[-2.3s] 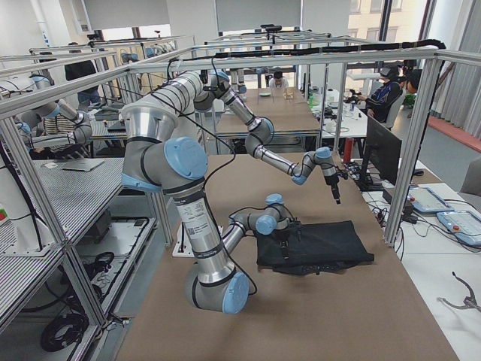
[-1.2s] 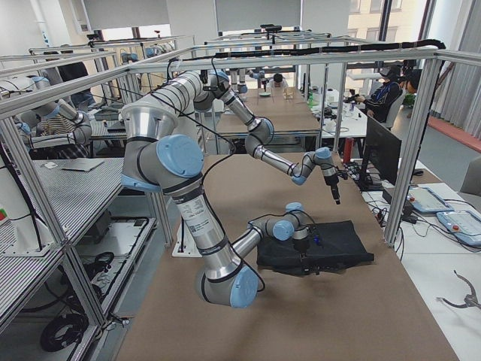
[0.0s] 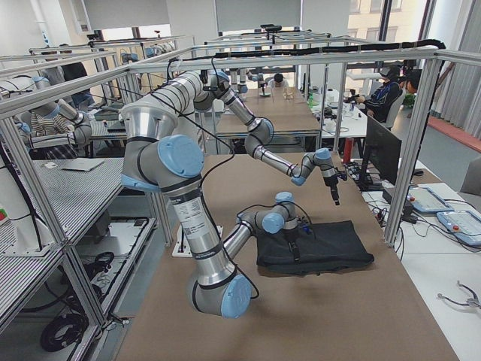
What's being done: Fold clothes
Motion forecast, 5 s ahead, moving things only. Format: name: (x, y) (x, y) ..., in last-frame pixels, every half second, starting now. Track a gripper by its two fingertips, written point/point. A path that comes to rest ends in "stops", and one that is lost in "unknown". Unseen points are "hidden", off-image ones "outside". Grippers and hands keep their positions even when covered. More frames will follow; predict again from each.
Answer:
left gripper: (298, 262)/(296, 258) (284, 257)/(283, 253) (279, 256)/(279, 252) (277, 256)/(277, 252) (274, 256)/(275, 253) (272, 261)/(273, 258) (269, 268)/(270, 264) (273, 270)/(273, 266) (293, 267)/(293, 262) (321, 263)/(319, 259) (326, 264)/(325, 260)

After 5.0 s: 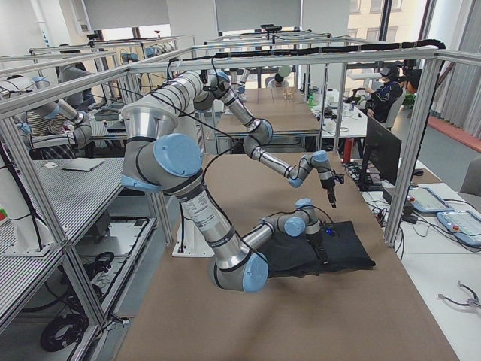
left gripper: (326, 264)/(325, 260) (329, 267)/(328, 264) (332, 271)/(331, 267) (327, 271)/(326, 267) (323, 270)/(321, 266) (322, 271)/(320, 266) (323, 272)/(321, 267) (318, 270)/(317, 265) (304, 263)/(303, 259) (291, 257)/(290, 252) (281, 253)/(281, 249)
right gripper: (334, 208)/(333, 205) (330, 209)/(329, 207) (326, 210)/(324, 208) (310, 215)/(309, 213) (300, 220)/(299, 217) (297, 221)/(295, 219) (296, 220)/(295, 218) (293, 217)/(292, 215) (285, 211)/(283, 210) (276, 206)/(274, 204) (269, 206)/(265, 206)

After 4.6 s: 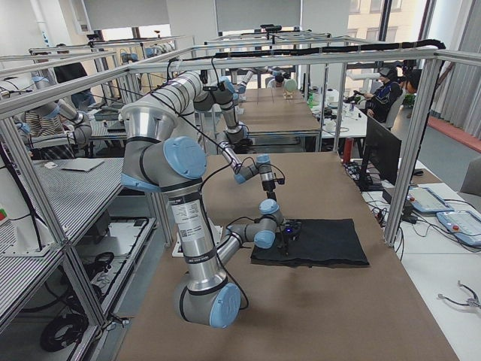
left gripper: (287, 255)/(286, 250) (279, 253)/(279, 248) (273, 251)/(274, 247) (273, 251)/(274, 247) (271, 253)/(273, 248) (267, 258)/(269, 252) (263, 262)/(266, 255) (260, 265)/(264, 258) (260, 266)/(263, 260) (261, 264)/(263, 260) (261, 258)/(263, 256)
right gripper: (274, 205)/(272, 203) (268, 207)/(263, 208) (263, 209)/(256, 211) (264, 210)/(256, 213) (263, 211)/(256, 215) (263, 213)/(256, 216) (262, 215)/(256, 217) (261, 216)/(256, 218) stops

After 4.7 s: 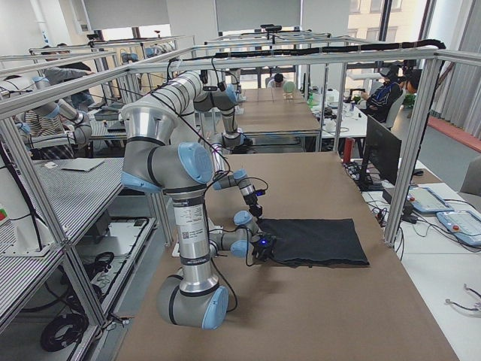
left gripper: (263, 262)/(265, 259) (260, 255)/(261, 253) (256, 248)/(258, 246) (257, 242)/(258, 240) (263, 238)/(265, 235) (278, 242)/(280, 239) (296, 250)/(299, 245) (314, 259)/(317, 252) (309, 256)/(312, 250) (300, 252)/(303, 246) (299, 252)/(302, 246)
right gripper: (259, 219)/(257, 219) (258, 215)/(255, 215) (256, 210)/(254, 210) (260, 204)/(258, 204) (275, 196)/(273, 196) (292, 197)/(290, 197) (310, 202)/(308, 202) (328, 207)/(326, 208) (332, 207)/(327, 207) (335, 206)/(327, 205) (336, 205)/(327, 203)

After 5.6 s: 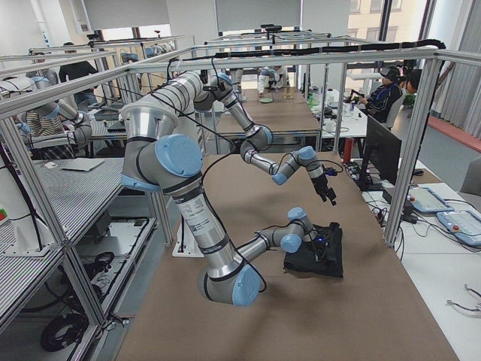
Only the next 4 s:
left gripper: (320, 261)/(325, 255) (359, 271)/(350, 266) (359, 269)/(351, 264) (360, 268)/(352, 263) (357, 271)/(352, 267) (354, 274)/(351, 271) (359, 297)/(353, 294) (366, 325)/(357, 321) (373, 353)/(360, 348)
right gripper: (335, 205)/(325, 202) (332, 206)/(322, 203) (326, 211)/(319, 209) (323, 215)/(318, 213) (335, 213)/(331, 212) (347, 211)/(344, 212) (341, 196)/(338, 196) (330, 177)/(326, 177) (320, 158)/(314, 158)

